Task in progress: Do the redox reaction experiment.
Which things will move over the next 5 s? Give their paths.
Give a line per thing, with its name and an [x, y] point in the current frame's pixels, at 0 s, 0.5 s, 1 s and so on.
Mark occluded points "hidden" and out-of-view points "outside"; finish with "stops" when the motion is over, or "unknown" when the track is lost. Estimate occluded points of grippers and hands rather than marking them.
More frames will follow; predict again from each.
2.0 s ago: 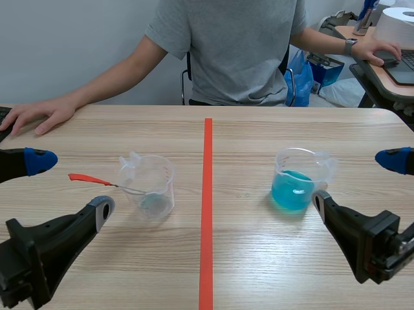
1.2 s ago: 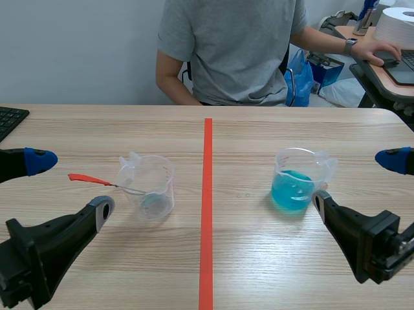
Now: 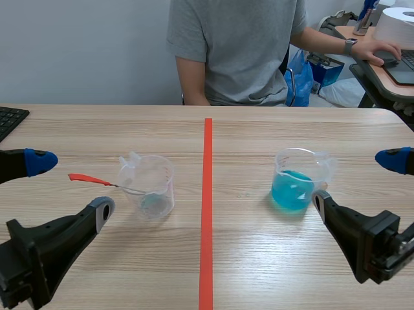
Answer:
robot's left gripper: [69, 179] [59, 169] [23, 176] outside outside outside outside outside outside stops
robot's right gripper: [354, 180] [354, 171] [346, 141] [317, 130] [296, 118] [260, 146] [210, 174] [128, 183] [94, 195] [79, 198] [99, 186]

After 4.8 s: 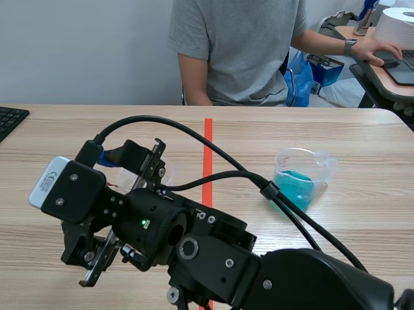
metal plate with red handle: [111, 184] hidden hidden hidden [130, 158] [138, 119] [210, 97] [299, 69] [331, 83] stops
robot's right gripper: [88, 187] [97, 185] [81, 166] [91, 157] [117, 118] [124, 62] [203, 41] [308, 0] [350, 23] [353, 29] [353, 29]

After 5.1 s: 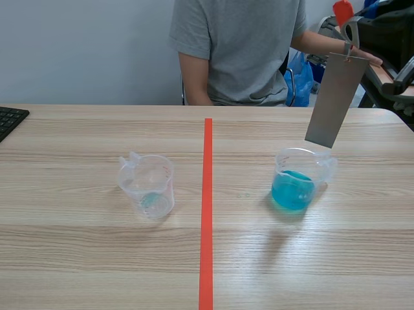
metal plate with red handle: [333, 85] [332, 83] [330, 83] [329, 84] [327, 84] [327, 84] [327, 82] [327, 79] stops
robot's left gripper: outside outside outside [51, 164] [146, 149] [215, 156] [250, 126] [259, 129] [268, 132] stops
robot's right gripper: [353, 29] [353, 27] [352, 26] [347, 28] [347, 27] [347, 25] [347, 25] [348, 18] stops

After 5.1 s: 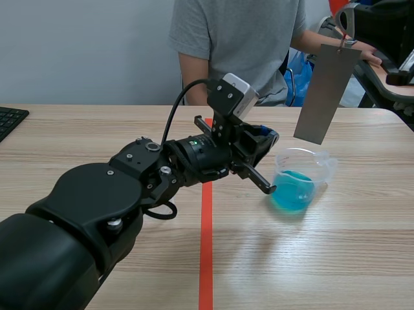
metal plate with red handle: [327, 77] [327, 77] [327, 77] [327, 79] [329, 85] [330, 101] [321, 114] [313, 130] [306, 143] [300, 152] [300, 153]
robot's left gripper: [270, 135] [243, 147] [165, 186] [114, 219] [112, 214] stops
robot's right gripper: [348, 17] [348, 17] [348, 16] [348, 17] [347, 22] [353, 50] [332, 73] [321, 97] [312, 117] stops

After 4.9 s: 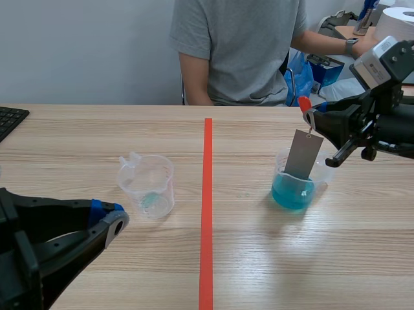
metal plate with red handle: [300, 152] [299, 153] [299, 138] [308, 119] [318, 92] [319, 75] stops
robot's left gripper: [111, 215] [111, 215] [111, 215] [111, 215] [111, 215] [111, 215] [109, 200] [155, 156] [223, 129] [272, 125] [267, 126]
robot's right gripper: [311, 116] [310, 117] [310, 98] [316, 73] [336, 39] [339, 16] [338, 14] stops

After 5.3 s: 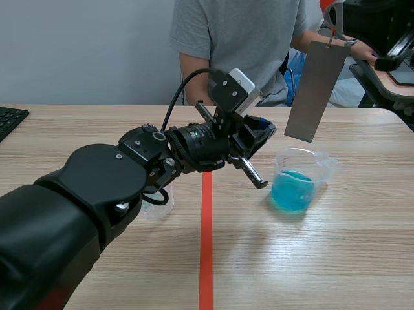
metal plate with red handle: [317, 75] [317, 75] [317, 75] [317, 75] [317, 75] [317, 75] [317, 79] [320, 96] [324, 110] [314, 131] [309, 149]
robot's left gripper: [267, 126] [266, 126] [248, 131] [211, 148] [151, 192] [134, 208] [132, 206] [122, 224] [113, 225] stops
robot's right gripper: [337, 13] [337, 13] [337, 13] [337, 13] [337, 13] [337, 13] [337, 15] [337, 37] [347, 55] [334, 79] [322, 120]

